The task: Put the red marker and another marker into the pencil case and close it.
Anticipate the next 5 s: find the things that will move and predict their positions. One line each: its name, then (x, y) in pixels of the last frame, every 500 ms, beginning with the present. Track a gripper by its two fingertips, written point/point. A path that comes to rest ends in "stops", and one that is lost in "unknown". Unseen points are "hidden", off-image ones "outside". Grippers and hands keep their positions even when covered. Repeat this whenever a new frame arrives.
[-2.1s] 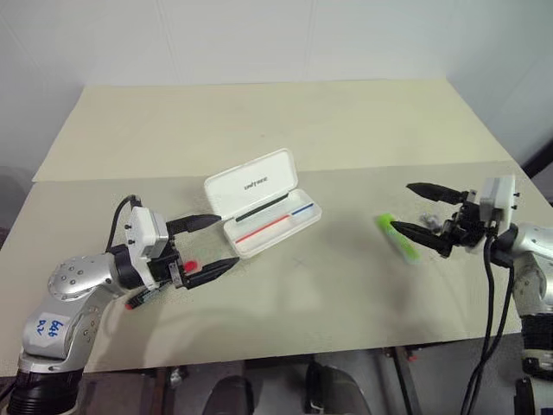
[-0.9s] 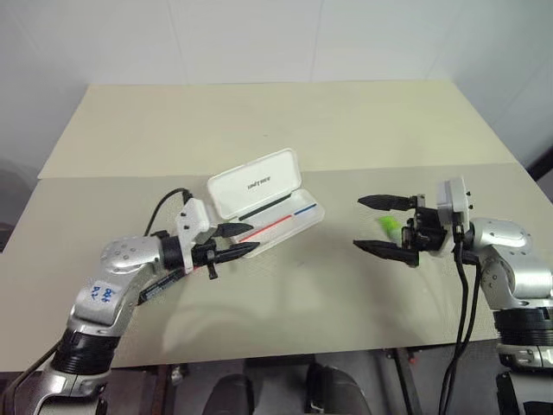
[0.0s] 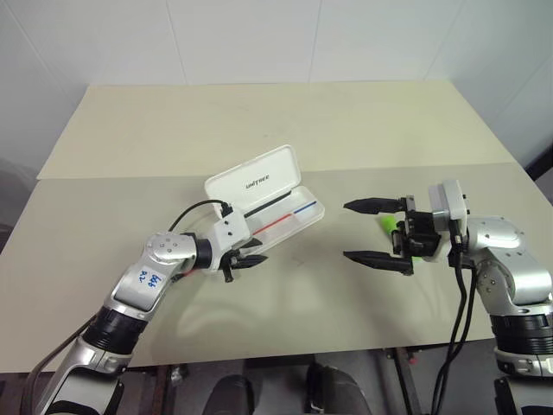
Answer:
white pencil case: (264, 201) (271, 203) (283, 216) (305, 231) (310, 232) (307, 229) (303, 227) (304, 232) stops
left gripper: (263, 243)/(268, 258) (260, 246)/(264, 252) (265, 257)/(268, 264) (278, 271)/(280, 278) (287, 272)/(289, 285) (286, 260)/(292, 299) (271, 251)/(279, 289) (265, 253)/(275, 290) (236, 240)/(252, 279) (159, 254)/(184, 287) (142, 277)/(164, 306)
right gripper: (343, 206)/(343, 253) (346, 197)/(347, 246) (347, 195)/(348, 244) (351, 207)/(355, 256) (361, 211)/(366, 257) (357, 208)/(361, 251) (349, 204)/(354, 247) (347, 202)/(352, 246) (345, 201)/(350, 245) (341, 198)/(347, 241) (341, 199)/(348, 245)

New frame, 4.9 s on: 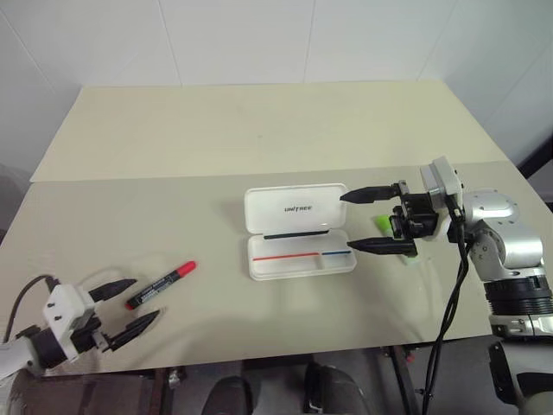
black marker with red cap: (162, 285) (173, 271) (185, 256) (204, 239) (257, 239) (299, 239) (297, 244) (296, 247) (293, 246) stops
green highlighter: (397, 239) (398, 240) (400, 240) (400, 240) (396, 239) (400, 240) (400, 240) (400, 240) (397, 240) (394, 239) (369, 236)
left gripper: (137, 280)/(161, 310) (159, 265)/(176, 288) (181, 250)/(192, 265) (207, 232)/(215, 244) (263, 232)/(267, 244) (302, 233)/(305, 246) (309, 230)/(314, 254) (314, 229)/(321, 262) (276, 218)/(284, 253) (239, 207)/(248, 244) (231, 212)/(240, 249)
right gripper: (340, 198)/(347, 243) (346, 205)/(354, 252) (352, 213)/(361, 261) (366, 217)/(372, 264) (407, 225)/(404, 267) (391, 219)/(385, 262) (387, 219)/(380, 261) (385, 215)/(375, 255) (397, 230)/(378, 253) (409, 245)/(382, 252) (383, 237)/(369, 247)

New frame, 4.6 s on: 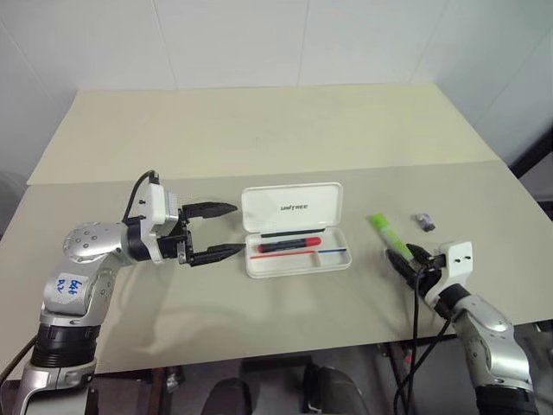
green highlighter: (392, 239) (363, 235) (333, 230) (302, 235) (282, 261) (284, 258) (287, 259) (288, 264) stops
left gripper: (238, 207)/(246, 246) (229, 213)/(239, 250) (221, 218)/(232, 254) (215, 222)/(227, 257) (214, 222)/(227, 257) (215, 219)/(228, 254) (216, 215)/(229, 251) (216, 215)/(230, 251) (219, 214)/(232, 250) (228, 214)/(240, 249) (237, 211)/(248, 247)
right gripper: (406, 244)/(386, 250) (377, 236)/(364, 247) (348, 228)/(342, 243) (316, 229)/(316, 246) (289, 250)/(292, 268) (286, 246)/(294, 265) (290, 244)/(298, 267) (299, 231)/(304, 269) (339, 194)/(331, 227) (386, 194)/(365, 215) (423, 206)/(394, 218)

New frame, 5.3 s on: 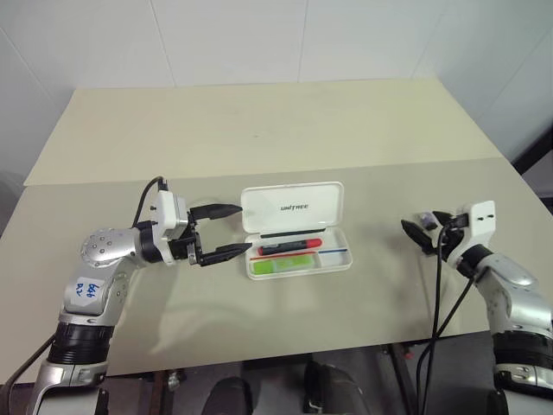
small grey-purple eraser: (428, 221) (428, 221) (426, 220) (409, 214) (352, 212) (334, 248) (333, 257) (332, 263) stops
left gripper: (243, 208)/(253, 244) (241, 207)/(250, 244) (241, 207)/(250, 244) (241, 209)/(250, 245) (240, 215)/(249, 250) (237, 218)/(248, 254) (232, 217)/(245, 253) (232, 214)/(244, 250) (232, 213)/(244, 250) (228, 216)/(238, 244) (224, 222)/(226, 230)
right gripper: (432, 212)/(401, 220) (431, 212)/(403, 219) (429, 214)/(413, 217) (412, 211)/(400, 213) (351, 205)/(345, 213) (332, 239)/(329, 253) (330, 234)/(329, 262) (328, 228)/(327, 263) (343, 215)/(341, 252) (370, 205)/(365, 244) (378, 213)/(376, 254)

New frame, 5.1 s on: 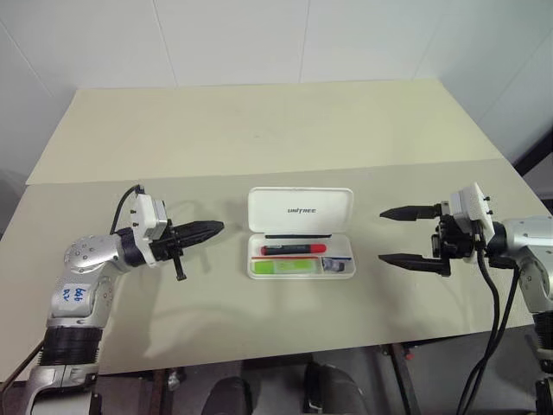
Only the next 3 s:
white pencil case: (302, 233) (304, 240) (307, 248) (308, 254) (308, 256) stops
left gripper: (223, 223)/(224, 227) (242, 216)/(243, 219) (260, 214)/(261, 217) (271, 224)/(272, 228) (286, 243)/(286, 246) (298, 258)/(299, 261) (255, 227)/(257, 236)
right gripper: (379, 214)/(378, 256) (382, 212)/(379, 252) (383, 212)/(378, 250) (385, 213)/(378, 251) (385, 213)/(376, 251) (384, 213)/(374, 251) (373, 208)/(364, 246)

